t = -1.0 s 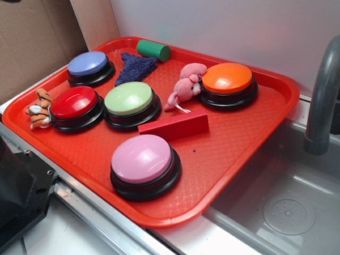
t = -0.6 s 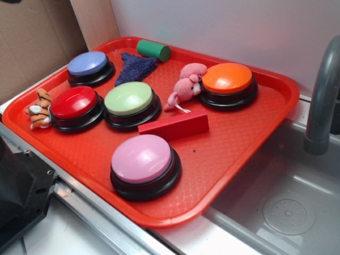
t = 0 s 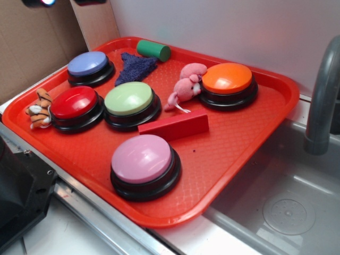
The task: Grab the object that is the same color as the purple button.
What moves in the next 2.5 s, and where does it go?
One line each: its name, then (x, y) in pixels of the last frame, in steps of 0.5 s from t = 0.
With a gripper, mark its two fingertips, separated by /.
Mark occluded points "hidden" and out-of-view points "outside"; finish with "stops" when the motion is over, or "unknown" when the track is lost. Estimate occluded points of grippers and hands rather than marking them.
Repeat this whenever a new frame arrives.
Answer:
dark purple cloth: (135, 68) (135, 68) (135, 68) (133, 68) (130, 68) (127, 68)
robot's right gripper: (53, 8)/(94, 4) (92, 34)/(134, 26) (106, 61)/(142, 50) (110, 82)/(144, 72) (115, 88)/(144, 80) (122, 86)/(140, 81)

